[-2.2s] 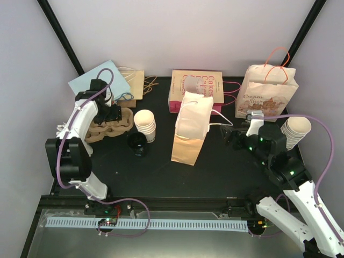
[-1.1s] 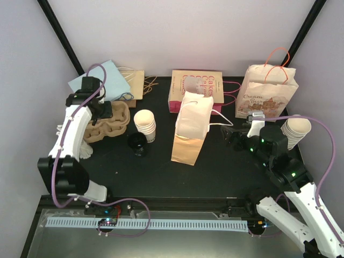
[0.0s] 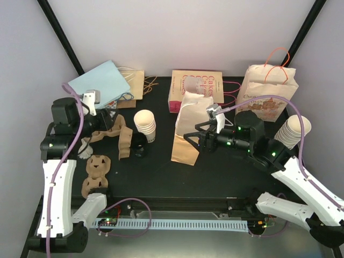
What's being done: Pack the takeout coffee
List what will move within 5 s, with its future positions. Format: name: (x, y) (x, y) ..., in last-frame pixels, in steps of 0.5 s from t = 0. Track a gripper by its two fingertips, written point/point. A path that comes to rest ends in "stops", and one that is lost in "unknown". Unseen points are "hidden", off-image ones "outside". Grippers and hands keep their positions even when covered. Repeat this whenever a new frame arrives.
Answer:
brown pulp cup carrier: (114, 133) (117, 134) (114, 134) (106, 123) (117, 112) (131, 67) (207, 72) (212, 117) (214, 163) (210, 175) (204, 176)
robot's left gripper: (110, 111)/(118, 111) (115, 135)/(125, 133) (121, 134)/(122, 134) (109, 124)/(109, 124) (119, 123)/(119, 123) (123, 84)/(123, 84) (192, 90)/(192, 91) (222, 173)/(222, 175) (215, 187)/(215, 187) (198, 183)/(198, 195) (191, 171)/(195, 189)
robot's right gripper: (184, 136)/(195, 127) (189, 139)/(201, 130) (193, 139)/(206, 130) (197, 136)/(213, 128) (210, 128)/(229, 123) (225, 129)/(247, 125) (251, 126)/(277, 131) (300, 123)/(326, 134) (263, 123)/(291, 124) (236, 139)/(259, 133) (215, 152)/(234, 147)

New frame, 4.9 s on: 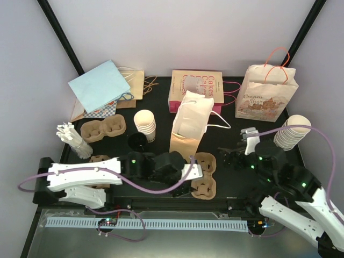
brown pulp cup carrier: (204, 176) (203, 176) (201, 176) (199, 176) (193, 176) (192, 176) (193, 176) (194, 176) (194, 176) (190, 178) (191, 179)
robot's left gripper: (192, 172)/(195, 190) (167, 158)/(177, 171) (156, 153)/(168, 161) (154, 153)/(166, 160) (151, 153)/(164, 159) (148, 151)/(164, 159) (142, 151)/(159, 157) stops
robot's right gripper: (218, 150)/(237, 144) (208, 162)/(227, 162) (204, 176)/(221, 180) (188, 186)/(204, 189) (187, 184)/(204, 185) (192, 175)/(210, 168) (185, 178)/(200, 165) (185, 181)/(201, 169) (185, 183)/(199, 172) (186, 181)/(194, 175) (188, 181)/(195, 175)

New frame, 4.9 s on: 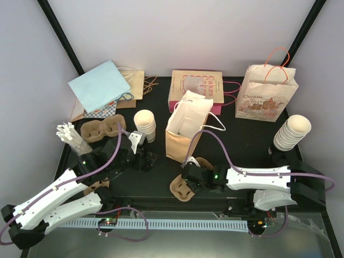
brown pulp cup carrier: (191, 179) (190, 180) (190, 180) (186, 180) (176, 179) (170, 143) (184, 120) (194, 113) (191, 112) (189, 114) (188, 116)
robot's left gripper: (140, 151)/(158, 157) (140, 151)/(158, 157) (140, 151)/(157, 156) (139, 151)/(157, 156) (131, 145)/(150, 149) (129, 132)/(148, 136) (155, 120)/(169, 126) (168, 110)/(182, 116) (171, 109)/(171, 109) stops
robot's right gripper: (188, 181)/(195, 175) (188, 183)/(197, 176) (188, 184)/(196, 177) (187, 181)/(193, 176) (179, 176)/(183, 170) (173, 142)/(177, 135) (190, 115)/(195, 109) (202, 108)/(206, 104) (200, 108)/(203, 104) (192, 107)/(196, 103) (191, 111)/(195, 106)

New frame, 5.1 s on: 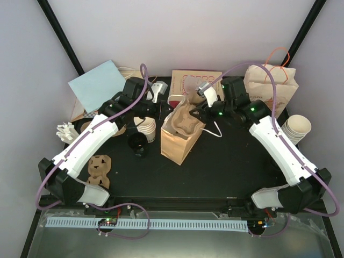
brown paper bag with white handles: (183, 130) (183, 131) (182, 133) (181, 134) (181, 135) (182, 138) (182, 141) (183, 144) (180, 147) (184, 148) (195, 147)
brown pulp cup carrier: (188, 117) (187, 121) (187, 126) (184, 132) (184, 136) (184, 140) (184, 144) (186, 148) (183, 150) (184, 152) (190, 153)
robot's left gripper: (172, 109)/(172, 109) (175, 112)/(175, 112) (178, 113)/(178, 113) (179, 114)/(179, 114) (179, 115)/(179, 115) (182, 117)/(182, 117) (176, 116)/(176, 116) (184, 124)/(184, 124) (183, 129)/(183, 129) (181, 132)/(181, 132) (184, 134)/(184, 134)
robot's right gripper: (191, 113)/(195, 108) (190, 117)/(195, 113) (192, 121)/(198, 117) (188, 131)/(193, 127) (187, 137)/(192, 132) (187, 137)/(193, 133) (188, 141)/(193, 137) (190, 150)/(194, 146) (183, 154)/(187, 150) (179, 154)/(183, 150) (195, 149)/(198, 146)

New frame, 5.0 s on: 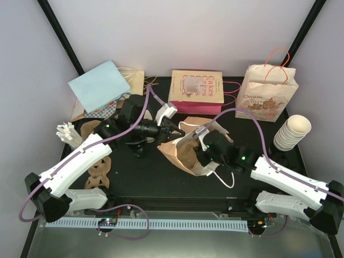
brown paper bag with white handles: (195, 147) (195, 154) (192, 157) (190, 159) (188, 161) (187, 168) (184, 176) (184, 177) (183, 176) stops
brown pulp cup carrier: (190, 153) (192, 157) (190, 160) (188, 162) (186, 165) (183, 172) (181, 180) (180, 180) (179, 179) (177, 178) (175, 177)
robot's left gripper: (184, 134)/(184, 134) (181, 133)/(185, 141) (157, 132)/(166, 134) (160, 139)/(166, 139) (162, 144)/(168, 145) (165, 147)/(170, 148) (170, 150)/(175, 151) (172, 151)/(176, 152) (174, 152)/(178, 152) stops
robot's right gripper: (194, 149)/(198, 146) (195, 158)/(199, 155) (190, 160)/(194, 157) (187, 162)/(191, 158) (186, 164)/(189, 160) (184, 170)/(188, 167) (181, 181)/(187, 176) (181, 185)/(189, 179) (177, 180)/(184, 176) (175, 175)/(181, 170) (172, 180)/(181, 171)

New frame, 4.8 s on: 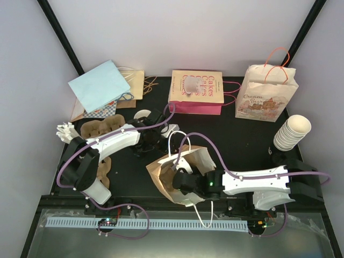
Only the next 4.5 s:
brown paper bag with white handles: (182, 174) (183, 175) (183, 176) (183, 176) (183, 175) (183, 175) (182, 176) (177, 181) (175, 179) (175, 175)
brown pulp cup carrier: (176, 177) (176, 176) (176, 176) (176, 176) (176, 176) (176, 176) (177, 177) (173, 179) (170, 177) (170, 174)
robot's left gripper: (175, 152)/(178, 153) (174, 150)/(180, 152) (167, 137)/(172, 141) (167, 145)/(169, 148) (167, 141)/(170, 148) (172, 141)/(175, 145) (171, 142)/(171, 142) (171, 150)/(171, 150) (168, 157)/(168, 157) (168, 157)/(168, 157)
robot's right gripper: (176, 177)/(183, 171) (171, 183)/(182, 174) (173, 184)/(182, 176) (173, 184)/(181, 176) (173, 183)/(181, 175) (173, 182)/(181, 174) (176, 184)/(184, 177) (168, 190)/(176, 183) (165, 185)/(173, 179) (166, 180)/(174, 174)

